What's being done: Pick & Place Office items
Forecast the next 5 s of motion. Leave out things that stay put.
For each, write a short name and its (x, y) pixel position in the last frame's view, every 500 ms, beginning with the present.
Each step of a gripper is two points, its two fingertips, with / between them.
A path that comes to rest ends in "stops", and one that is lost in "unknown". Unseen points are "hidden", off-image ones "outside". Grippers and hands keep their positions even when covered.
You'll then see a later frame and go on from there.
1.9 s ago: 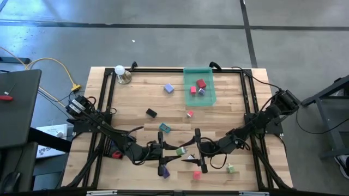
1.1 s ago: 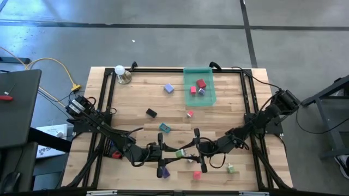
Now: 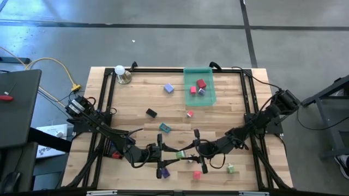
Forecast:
green and white stamp: (181, 155) (181, 144) (184, 126) hidden hidden hidden hidden hidden hidden (205, 98) (205, 98)
robot's left gripper: (180, 151)/(180, 159) (174, 150)/(175, 158) (165, 149)/(167, 156) stops
robot's right gripper: (182, 159)/(181, 153) (180, 147)/(181, 142) (183, 127)/(185, 122) (186, 103)/(189, 99) (198, 93)/(201, 91) (203, 96)/(206, 94) (204, 100)/(207, 97) (201, 99)/(206, 96) (200, 100)/(204, 96) (199, 109)/(201, 106) (203, 134)/(204, 129)

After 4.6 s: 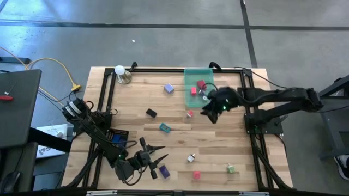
robot's left gripper: (165, 148)/(168, 155) (166, 150)/(168, 157) (168, 148)/(171, 160) (162, 133)/(162, 143) (164, 122)/(165, 132) (164, 126)/(163, 136) (164, 121)/(164, 131) (164, 122)/(163, 131) (164, 125)/(164, 132) (164, 128)/(164, 133) (155, 132)/(155, 137)
robot's right gripper: (200, 114)/(202, 110) (205, 134)/(205, 129) (207, 135)/(209, 128) stops

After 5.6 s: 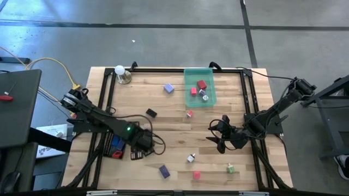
robot's left gripper: (139, 140)/(140, 146) (118, 141)/(120, 147) (111, 136)/(114, 142) (113, 137)/(116, 143) (114, 139)/(117, 144) (114, 139)/(117, 144) (115, 139)/(118, 144) (115, 139)/(118, 144) (114, 137)/(118, 146) (115, 139)/(120, 147) (129, 134)/(135, 140)
robot's right gripper: (206, 137)/(208, 129) (206, 137)/(208, 129) (206, 137)/(208, 129) (201, 141)/(202, 133) (200, 144)/(201, 136) stops

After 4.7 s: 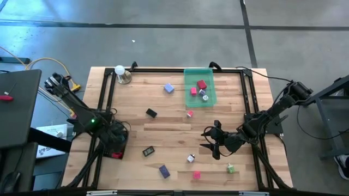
robot's left gripper: (115, 139)/(122, 145) (138, 133)/(142, 140) (152, 139)/(154, 148) (160, 144)/(161, 153) (167, 144)/(167, 154) (182, 148)/(182, 160) (187, 152)/(188, 164) (191, 154)/(192, 166) (190, 153)/(191, 164) (191, 151)/(193, 161) (190, 153)/(191, 157)
robot's right gripper: (200, 144)/(201, 136) (200, 144)/(201, 136) (200, 146)/(201, 137) (202, 151)/(202, 143) (202, 151)/(202, 143) (202, 151)/(202, 142) (203, 151)/(202, 143) (203, 151)/(202, 142) (202, 151)/(202, 143) (203, 155)/(203, 147) (203, 156)/(202, 148)

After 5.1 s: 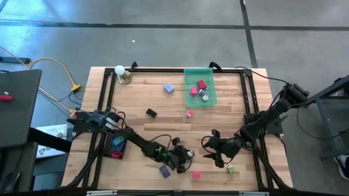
white and black stamp: (190, 154) (188, 155) (189, 155) (189, 155) (190, 155) (190, 156) (190, 156) (191, 156) (191, 156) (194, 149) (199, 127)
robot's left gripper: (190, 153)/(190, 157) (190, 153)/(191, 157) (191, 152)/(192, 157) (191, 153)/(192, 158) (191, 154)/(192, 159) (192, 154)/(193, 159) (192, 154)/(193, 159) (192, 154)/(193, 159) (192, 153)/(193, 160) (191, 155)/(192, 163) (188, 160)/(188, 168)
robot's right gripper: (203, 156)/(202, 148) (203, 156)/(202, 148) (199, 156)/(198, 147) (193, 159)/(192, 150) (193, 159)/(191, 150) (193, 159)/(191, 150) (193, 159)/(192, 154) (193, 159)/(192, 154) (194, 159)/(193, 155) (195, 152)/(195, 147) (201, 129)/(203, 125)

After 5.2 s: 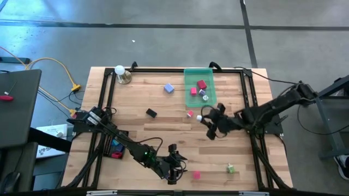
white and black stamp: (201, 118) (198, 100) (196, 96) hidden hidden hidden (194, 99) stops
robot's left gripper: (188, 160)/(188, 171) (186, 160)/(186, 172) (184, 158)/(184, 170) (183, 157)/(184, 169) (182, 157)/(183, 168) (182, 154)/(183, 165) (179, 151)/(179, 163) (166, 135)/(165, 147) (156, 116)/(154, 126) (152, 109)/(152, 118) (152, 109)/(151, 118)
robot's right gripper: (201, 121)/(202, 117) (199, 103)/(201, 100) (197, 97)/(200, 95) (195, 99)/(198, 97) (194, 101)/(198, 97) (194, 99)/(198, 95) (202, 120)/(205, 114) (203, 134)/(206, 128) (203, 147)/(205, 140) stops

